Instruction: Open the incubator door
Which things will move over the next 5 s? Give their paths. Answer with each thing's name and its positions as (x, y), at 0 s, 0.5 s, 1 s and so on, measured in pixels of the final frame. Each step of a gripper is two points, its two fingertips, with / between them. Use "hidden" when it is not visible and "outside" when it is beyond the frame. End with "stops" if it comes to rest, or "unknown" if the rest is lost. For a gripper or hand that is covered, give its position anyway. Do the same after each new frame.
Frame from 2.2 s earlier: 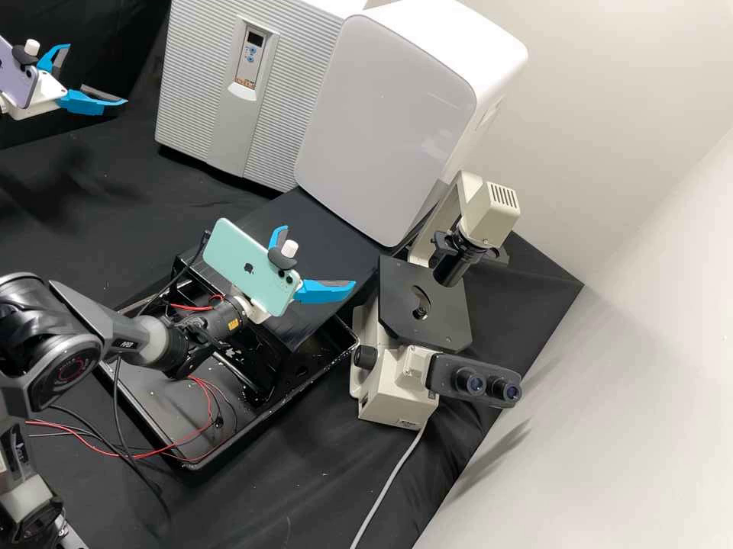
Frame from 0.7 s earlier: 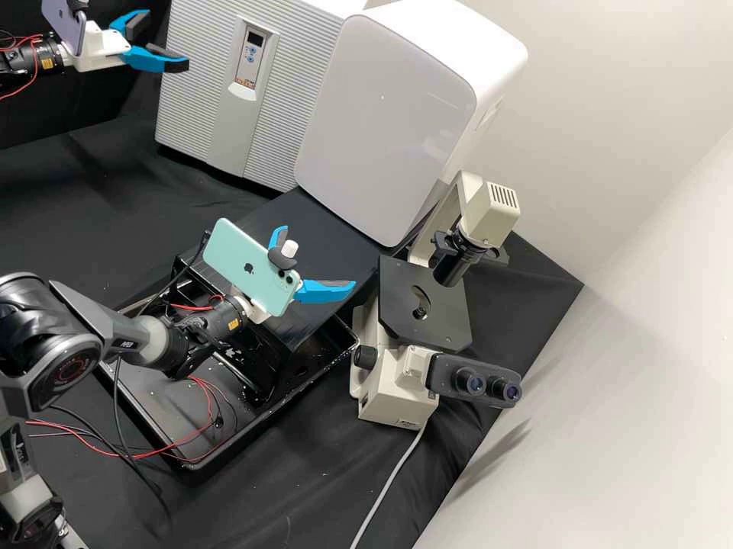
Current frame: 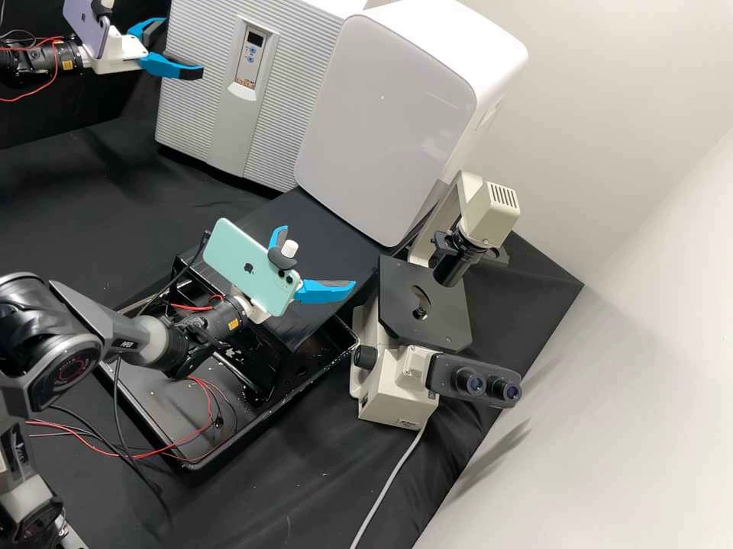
left gripper: (166, 18)/(204, 70) (172, 18)/(211, 69) (178, 18)/(217, 69) (179, 21)/(219, 71) (177, 30)/(217, 78) (174, 39)/(213, 86) (173, 44)/(211, 90) (173, 42)/(210, 87) (173, 41)/(207, 78) (173, 42)/(202, 71) (170, 44)/(192, 66)

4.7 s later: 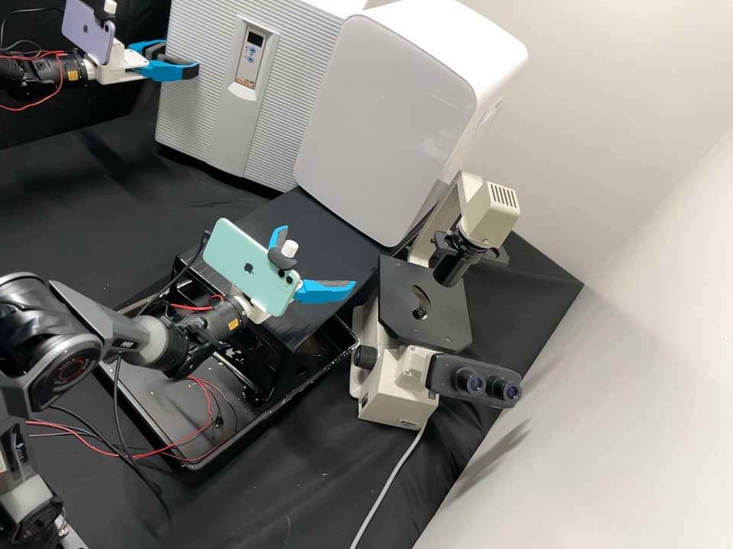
white ribbed incubator door: (243, 87) (243, 87) (243, 87) (242, 88) (241, 91) (240, 96) (240, 100) (242, 104) stops
left gripper: (173, 42)/(199, 67) (168, 46)/(187, 65) (167, 46)/(183, 63) (166, 47)/(180, 64) (160, 52)/(172, 67) (147, 60)/(155, 74) (136, 66)/(142, 79) (134, 62)/(141, 75) (133, 57)/(141, 71) (156, 71)/(160, 87) (179, 85)/(179, 106)

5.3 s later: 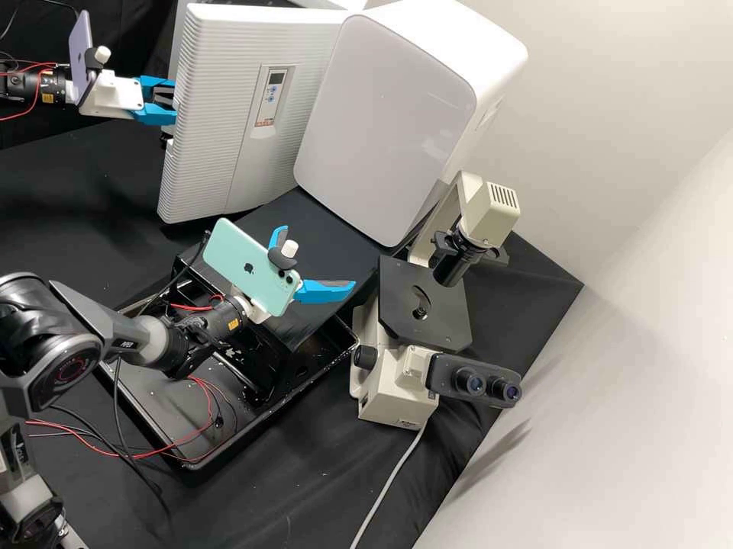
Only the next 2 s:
white ribbed incubator door: (245, 109) (255, 118) (266, 125) stops
left gripper: (189, 89)/(189, 114) (207, 106)/(205, 137) (223, 111)/(220, 136) (206, 93)/(207, 112) (140, 49)/(153, 72)

